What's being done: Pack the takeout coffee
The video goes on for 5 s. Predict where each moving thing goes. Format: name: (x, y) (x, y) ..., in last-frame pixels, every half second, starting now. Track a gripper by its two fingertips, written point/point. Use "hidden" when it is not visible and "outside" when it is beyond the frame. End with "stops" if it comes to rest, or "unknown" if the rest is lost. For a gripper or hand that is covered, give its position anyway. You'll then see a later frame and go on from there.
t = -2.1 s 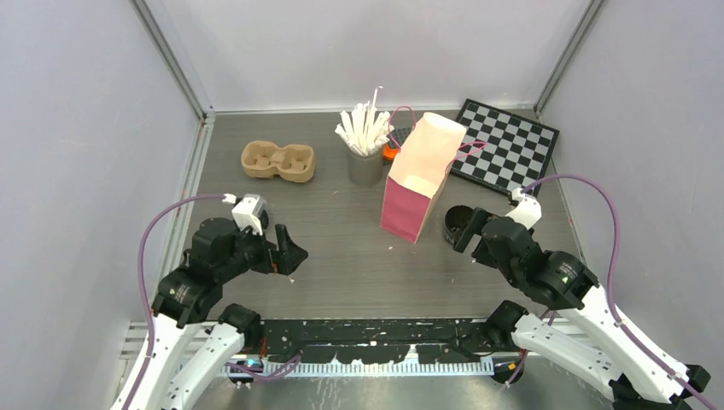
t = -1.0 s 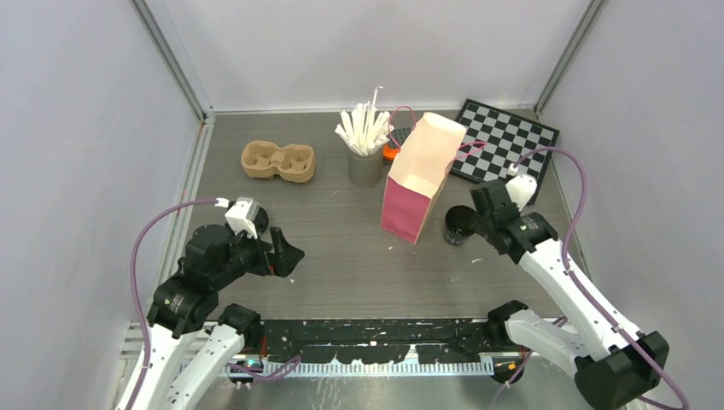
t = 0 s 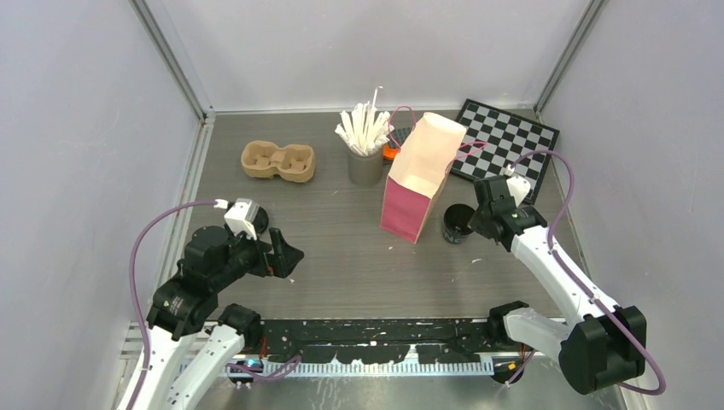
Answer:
dark coffee cup: (458, 223) (457, 225) (458, 228) (462, 230) (466, 229) (473, 223) (462, 226) (435, 247) (410, 255) (376, 262) (359, 266)
dark coffee cup: (457, 227) (457, 227) (458, 231) (462, 234) (466, 235) (471, 237) stops
robot's right gripper: (479, 226)/(479, 226) (479, 226)/(479, 226) (478, 230)/(478, 230) (481, 230)/(481, 230) (486, 228)/(486, 228) (496, 223)/(496, 223) (485, 225)/(485, 225) (459, 249)/(459, 249) (418, 264)/(418, 264) (379, 260)/(379, 260) (378, 259)/(378, 259)

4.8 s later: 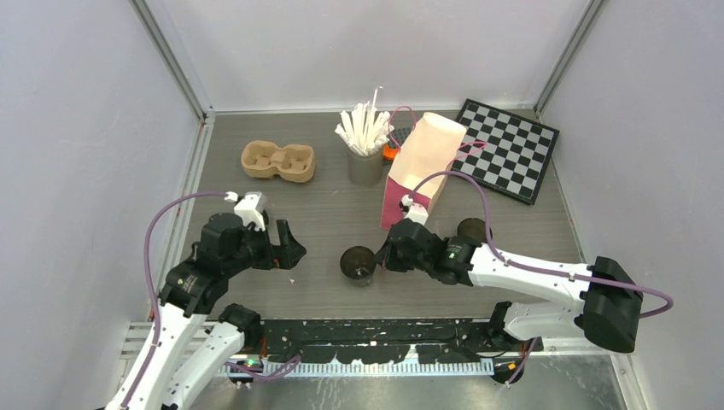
robot's left gripper: (275, 247)/(305, 248) (275, 247)/(305, 248) (269, 236)/(301, 234) (247, 217)/(275, 206) (229, 233)/(240, 217) (250, 220)/(262, 211) (258, 216)/(267, 211) (265, 218)/(272, 214) (264, 220)/(270, 218) (266, 219)/(266, 219) (264, 217)/(264, 217)
robot's right gripper: (377, 258)/(377, 258) (380, 261)/(383, 261) (384, 266)/(391, 265) (383, 264)/(397, 257) stops

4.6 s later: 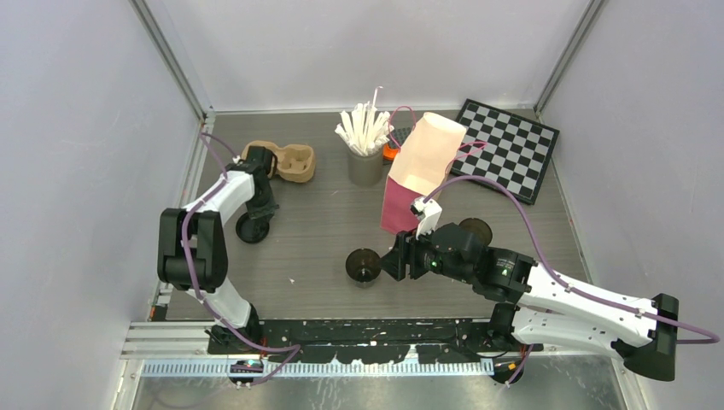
black cup lid: (252, 227) (254, 224) (264, 222) (309, 224) (329, 232) (336, 240) (340, 245) (341, 248) (343, 249) (345, 249) (364, 232)
robot's left gripper: (266, 220)/(266, 220) (263, 218)/(264, 218) (276, 203)/(276, 202) (313, 221)/(314, 221) (327, 225)/(327, 225) (334, 235)/(334, 235) (337, 241)/(337, 241) (338, 244)/(338, 243) (339, 243)/(339, 242) (338, 243)/(339, 240) (313, 244)/(334, 236)
robot's right gripper: (378, 263)/(392, 256) (378, 263)/(392, 256) (370, 254)/(388, 242) (346, 249)/(362, 219) (341, 264)/(351, 224) (340, 260)/(351, 220) (341, 266)/(350, 226) (341, 267)/(348, 228) (341, 266)/(348, 228) (343, 266)/(350, 231) (361, 250)/(380, 224)

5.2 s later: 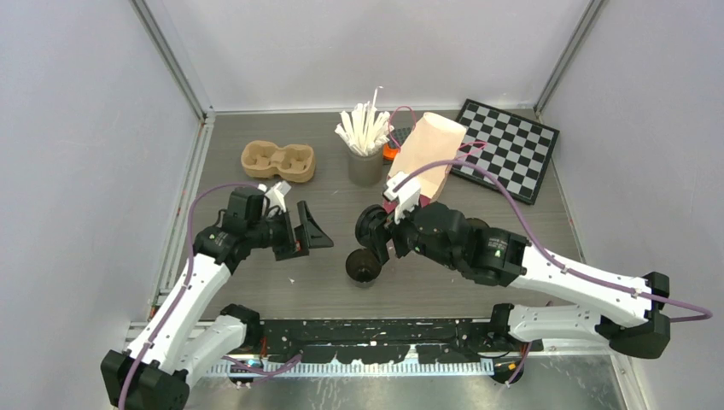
black cup lid: (371, 225) hidden hidden (366, 270) stops
robot's left gripper: (308, 252)/(331, 242) (300, 261)/(315, 244) (307, 262)/(318, 245) (309, 261)/(319, 244) (310, 262)/(319, 246) (311, 262)/(319, 247) (313, 263)/(321, 247) (318, 266)/(328, 253) (329, 266)/(340, 257) (338, 263)/(348, 256) (344, 264)/(351, 260)
robot's right gripper: (364, 239)/(388, 218) (363, 267)/(391, 253) (353, 273)/(380, 257) (356, 276)/(381, 259) (354, 270)/(380, 254) (353, 273)/(379, 256) (352, 274)/(380, 256) (355, 267)/(377, 253) (364, 261)/(372, 257) stops

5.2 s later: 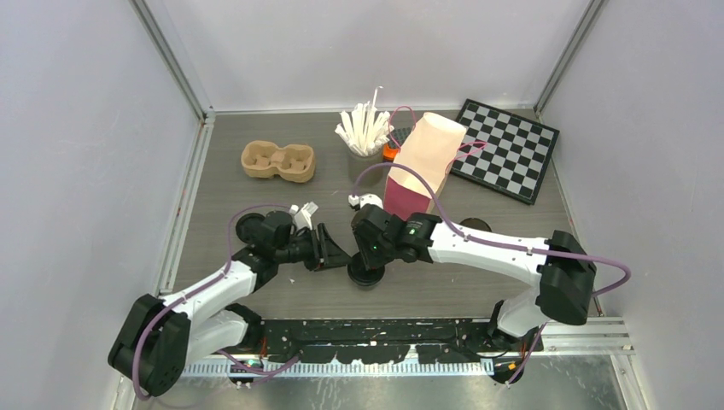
robot's left gripper: (345, 263)/(351, 260) (345, 264)/(350, 262) (343, 268)/(348, 266) (336, 280)/(346, 274) (341, 284)/(350, 276) (348, 284)/(357, 277) (350, 283)/(356, 278) (348, 279)/(354, 276) (341, 277)/(352, 274) (342, 274)/(353, 272) (347, 274)/(356, 273)
robot's right gripper: (364, 262)/(371, 260) (363, 264)/(370, 262) (361, 264)/(367, 262) (360, 265)/(367, 263) (359, 265)/(366, 263) (357, 265)/(364, 263) (358, 265)/(365, 264) (359, 266)/(367, 264) (373, 271)/(384, 268) (378, 266)/(388, 263) (381, 272)/(386, 271)

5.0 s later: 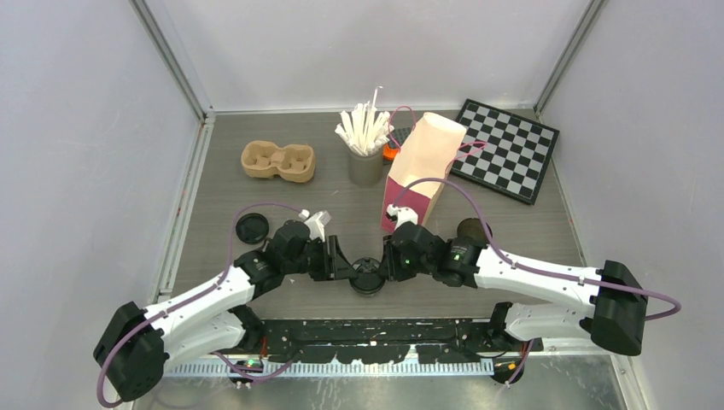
dark coffee cup: (366, 277) (366, 277) (366, 277) (366, 277) (366, 277) (368, 278) (370, 280) (370, 282) (367, 287) (359, 296) (358, 294)
robot's left gripper: (348, 274)/(356, 273) (352, 274)/(358, 274) (348, 274)/(357, 274) (321, 245)/(343, 246) (273, 248)/(304, 251) (270, 249)/(301, 251) (265, 248)/(296, 250) stops
robot's right gripper: (381, 272)/(385, 270) (382, 271)/(385, 270) (384, 271)/(389, 270) (371, 272)/(397, 259) (353, 282)/(380, 263) (348, 284)/(375, 264) (349, 282)/(377, 262) (353, 280)/(380, 261) (361, 282)/(387, 266) (361, 282)/(382, 268) (365, 287)/(379, 279)

